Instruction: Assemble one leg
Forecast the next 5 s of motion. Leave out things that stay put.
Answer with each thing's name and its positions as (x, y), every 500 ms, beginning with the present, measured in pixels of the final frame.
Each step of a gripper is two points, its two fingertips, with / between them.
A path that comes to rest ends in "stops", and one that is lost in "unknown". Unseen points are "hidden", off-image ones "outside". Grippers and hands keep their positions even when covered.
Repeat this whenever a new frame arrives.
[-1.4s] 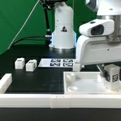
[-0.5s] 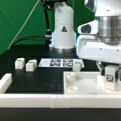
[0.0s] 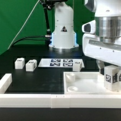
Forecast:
gripper: (107, 75)/(115, 78) (103, 75)/outside (103, 77)/outside (103, 78)/outside (109, 77)/(118, 76) (107, 77)/(117, 77) (107, 76)/(116, 78) (102, 76)/outside (101, 78)/outside (102, 79)/(119, 75) (106, 78)/(115, 77)

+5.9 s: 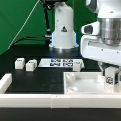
gripper: (107, 76)/(117, 79) (107, 75)/outside (103, 76)/outside (102, 78)/(120, 74) (107, 77)/(115, 75) (107, 77)/(117, 76) (108, 76)/(118, 78) (107, 75)/(120, 78) (105, 75)/outside (103, 79)/outside (107, 78)/(116, 75)

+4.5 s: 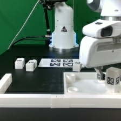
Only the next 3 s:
white table leg with tags: (113, 80) (113, 80) (113, 80) (112, 80) (105, 80) stops
white square tabletop: (92, 85) (92, 85) (92, 85) (91, 85) (85, 83) (85, 84) (86, 84)
gripper: (103, 79)/outside (107, 78)/(116, 75) (108, 78)/(116, 76) (108, 77)/(119, 78) (101, 75)/(111, 78) (95, 73)/(111, 79) (94, 73)/(113, 80)

